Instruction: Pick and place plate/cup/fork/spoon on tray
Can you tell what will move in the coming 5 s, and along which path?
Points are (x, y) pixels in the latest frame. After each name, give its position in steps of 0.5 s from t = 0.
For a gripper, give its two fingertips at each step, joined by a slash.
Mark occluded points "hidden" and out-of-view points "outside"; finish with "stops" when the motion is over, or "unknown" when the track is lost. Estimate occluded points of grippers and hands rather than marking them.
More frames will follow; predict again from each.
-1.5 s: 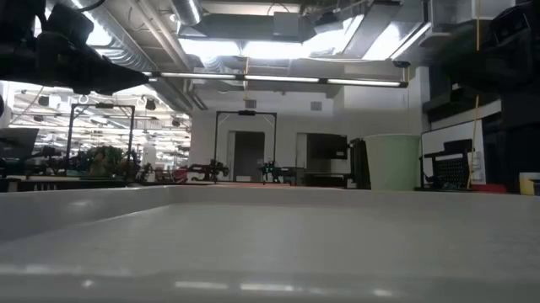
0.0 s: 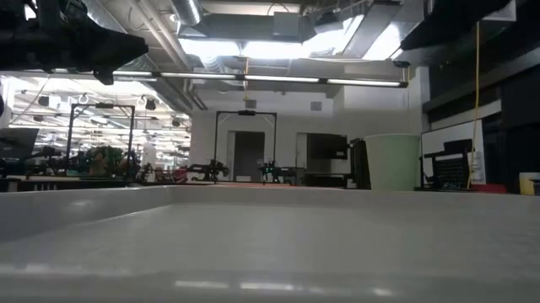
light green cup: (393, 164) (393, 164) (393, 164) (393, 164) (396, 164) (378, 112) (429, 112) (496, 149) (505, 161) (500, 161) (495, 161)
robot's left gripper: (148, 48)/(146, 43) (149, 58)/(147, 53) stops
robot's right gripper: (407, 45)/(407, 48) (379, 97)/(375, 100) (393, 125)/(389, 128) (392, 138)/(389, 139) (387, 161)/(384, 162) (354, 127)/(354, 127) (438, 111)/(438, 111) (503, 153)/(502, 154) (494, 139)/(493, 141) (478, 90)/(478, 94) (373, 67)/(375, 67)

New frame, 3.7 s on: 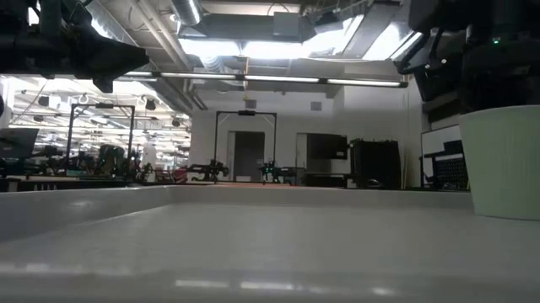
light green cup: (508, 162) (503, 161) (498, 161) stops
robot's left gripper: (149, 59)/(147, 54) (149, 59)/(147, 54) (149, 59)/(147, 54) (149, 59)/(147, 54) (149, 59)/(147, 54) (149, 60)/(147, 54) (149, 59)/(147, 54) (157, 29)/(156, 23) (228, 89)/(231, 90) (230, 173)/(234, 171) (222, 183)/(227, 181)
robot's right gripper: (500, 159)/(499, 161) (488, 114)/(487, 117) (451, 90)/(450, 93) (344, 46)/(346, 47) (349, 82)/(351, 82) (400, 114)/(403, 114) (418, 94)/(417, 97) (428, 65)/(425, 69) (430, 68)/(427, 72) (434, 84)/(431, 87) (436, 90)/(433, 93)

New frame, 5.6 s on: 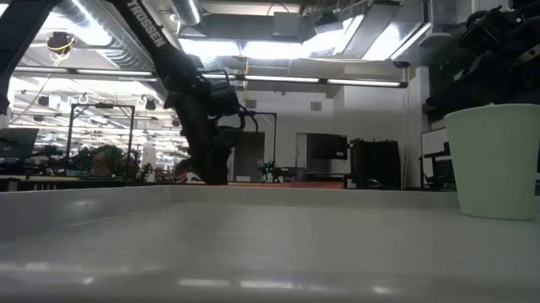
salmon pink plate: (276, 186) (275, 183) (275, 126) (278, 118) (332, 174) (393, 211) (391, 235) (388, 241) (388, 241) (393, 241) (411, 241)
robot's left gripper: (221, 195)/(226, 193) (232, 181)/(232, 181) (235, 98)/(235, 98) (225, 76)/(225, 76) (279, 118)/(279, 118) (300, 135)/(301, 132) (313, 121)/(314, 118) (256, 121)/(257, 117) (161, 149)/(161, 149) (130, 210)/(130, 210) (173, 224)/(173, 224)
robot's right gripper: (438, 96)/(435, 99) (438, 96)/(434, 99) (438, 96)/(434, 99) (439, 84)/(435, 88) (430, 27)/(426, 33) (433, 25)/(429, 30) (433, 25)/(429, 31) (438, 25)/(433, 31) (439, 37)/(434, 42) (439, 37)/(434, 42) (440, 43)/(435, 49)

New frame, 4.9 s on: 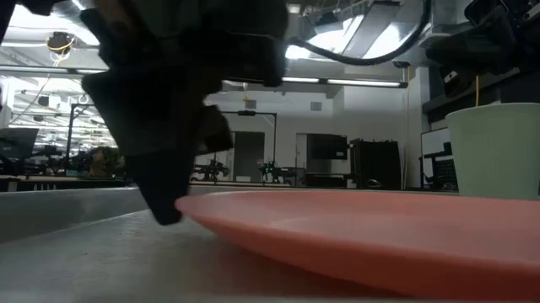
salmon pink plate: (410, 241) (417, 241) (424, 241) (430, 241) stops
robot's left gripper: (168, 220)/(168, 220) (163, 166)/(163, 166) (152, 140)/(152, 140) (76, 167)/(76, 167) (18, 168)/(18, 168) (40, 193)/(40, 193) (75, 198)/(75, 198) (133, 195)/(133, 195) (192, 179)/(192, 179) (132, 191)/(132, 191) (145, 196)/(145, 196)
robot's right gripper: (439, 42)/(434, 48) (448, 34)/(442, 40) (468, 32)/(460, 38) (456, 40)/(448, 44) (458, 48)/(451, 52) (458, 48)/(451, 52) (460, 57)/(453, 61) stops

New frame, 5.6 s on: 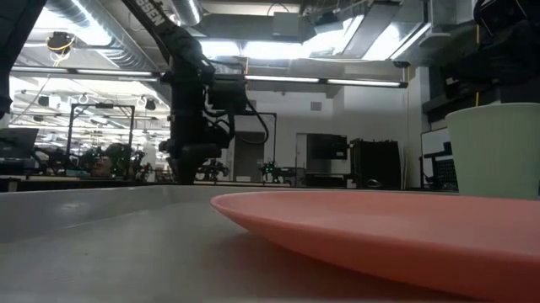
robot's left gripper: (187, 197)/(187, 197) (239, 175)/(239, 175) (251, 188)/(251, 188) (251, 196)/(251, 196) (266, 200)/(266, 200) (269, 196)/(269, 196) (280, 202)/(280, 202) (301, 200)/(301, 200) (276, 169)/(276, 169) (196, 106)/(196, 106) (162, 102)/(162, 102)
robot's right gripper: (462, 61)/(454, 65) (462, 60)/(454, 64) (462, 62)/(455, 65) (463, 62)/(455, 65) (463, 64)/(456, 67) (465, 69)/(457, 72) (465, 69)/(457, 72) (468, 69)/(460, 72) (458, 13)/(451, 18) outside outside

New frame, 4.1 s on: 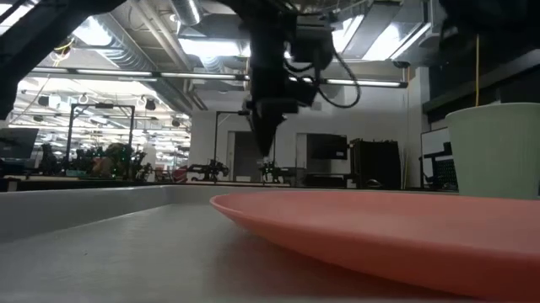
robot's left gripper: (260, 156)/(260, 156) (180, 98)/(180, 98) (164, 108)/(164, 108) (149, 144)/(149, 144) (157, 134)/(157, 134) (157, 123)/(157, 123) stops
robot's right gripper: outside outside outside (282, 119)/(285, 121) (275, 144)/(278, 146) (265, 133)/(269, 135) (251, 123)/(254, 125) (254, 139)/(259, 141) (265, 149)/(275, 152) (275, 180)/(286, 182) (282, 198)/(292, 198)

